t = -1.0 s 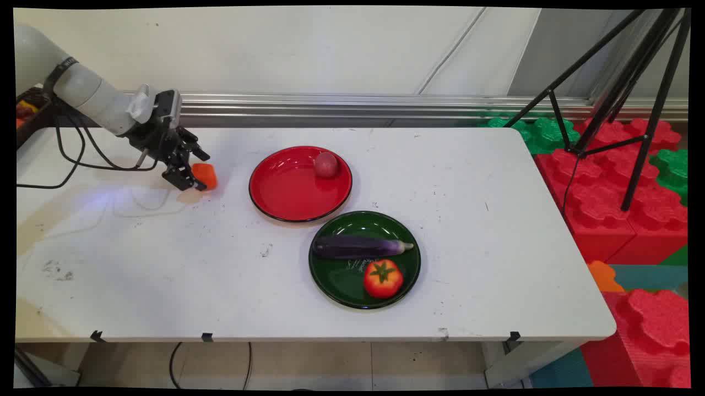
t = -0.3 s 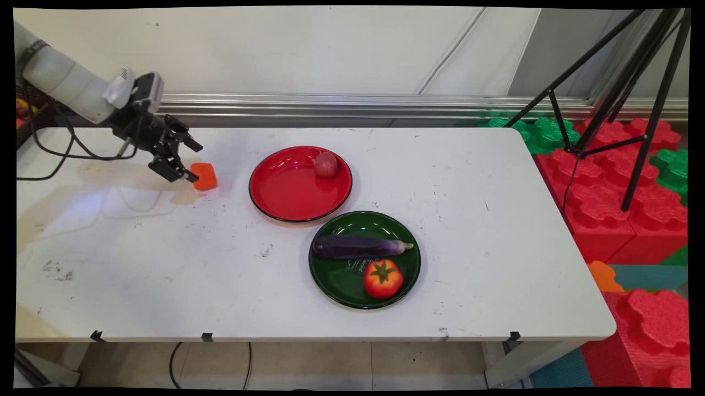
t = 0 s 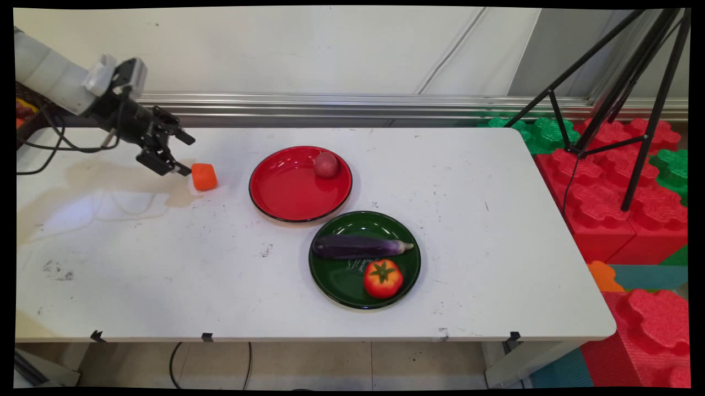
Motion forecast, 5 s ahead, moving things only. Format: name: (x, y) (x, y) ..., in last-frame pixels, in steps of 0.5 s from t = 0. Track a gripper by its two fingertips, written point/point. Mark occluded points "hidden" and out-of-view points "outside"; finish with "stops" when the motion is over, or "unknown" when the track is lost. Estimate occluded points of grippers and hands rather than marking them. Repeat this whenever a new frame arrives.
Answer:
robot gripper: (194, 142)/(189, 173) (181, 130)/(177, 161) (170, 122)/(164, 153) (178, 124)/(170, 158) (212, 142)/(200, 181) (252, 171)/(240, 213) (289, 197)/(279, 239) (315, 211)/(305, 252) (329, 218)/(319, 254) (332, 221)/(324, 249) (334, 223)/(330, 243)

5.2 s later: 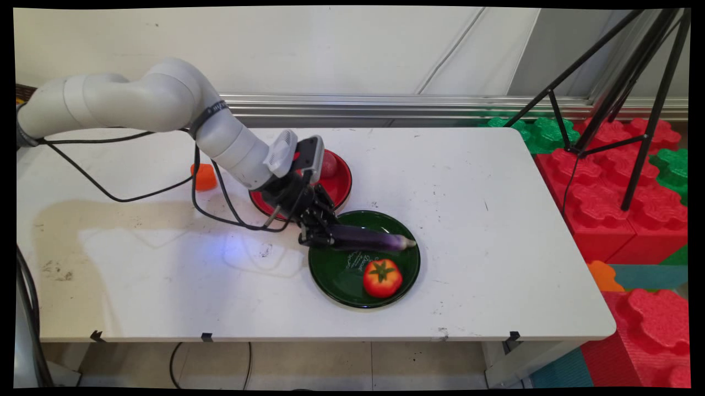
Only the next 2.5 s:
purple eggplant: (361, 239) (349, 226) (327, 214) (285, 205) (245, 209) (227, 215)
robot gripper: (335, 224)/(332, 241) (322, 213)/(321, 231) (301, 202)/(299, 221) (261, 193)/(257, 212) (221, 196)/(217, 216) (203, 201)/(199, 221)

